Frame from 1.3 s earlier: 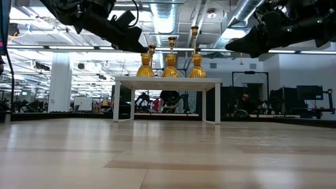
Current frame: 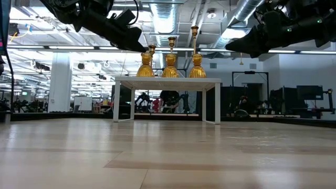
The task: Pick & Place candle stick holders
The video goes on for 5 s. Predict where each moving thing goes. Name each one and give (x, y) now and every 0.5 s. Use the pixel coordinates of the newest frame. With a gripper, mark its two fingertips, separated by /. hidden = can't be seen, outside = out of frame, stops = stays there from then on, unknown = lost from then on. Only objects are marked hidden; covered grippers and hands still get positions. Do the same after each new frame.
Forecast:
robot's left gripper: (146, 50)/(146, 50) (145, 51)/(145, 51) (144, 52)/(144, 52) (148, 40)/(148, 40) (152, 30)/(152, 30) (146, 22)/(146, 22) (132, 17)/(132, 17) (128, 29)/(128, 29) (129, 29)/(129, 29) (130, 26)/(130, 26) (130, 26)/(130, 26)
robot's right gripper: (226, 48)/(226, 48) (226, 48)/(226, 48) (226, 48)/(226, 48) (226, 48)/(226, 48) (226, 48)/(226, 48) (226, 48)/(226, 48) (226, 48)/(226, 48) (242, 31)/(242, 31) (270, 16)/(270, 16) (256, 48)/(256, 48) (257, 51)/(257, 51)

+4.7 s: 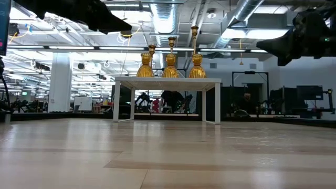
robot's left gripper: (130, 26)/(130, 26) (130, 26)/(130, 26) (131, 23)/(131, 23) (131, 23)/(131, 23) (118, 21)/(118, 21) outside (86, 20)/(86, 20) (78, 52)/(78, 51) stops
robot's right gripper: (256, 45)/(256, 45) (257, 55)/(257, 55) stops

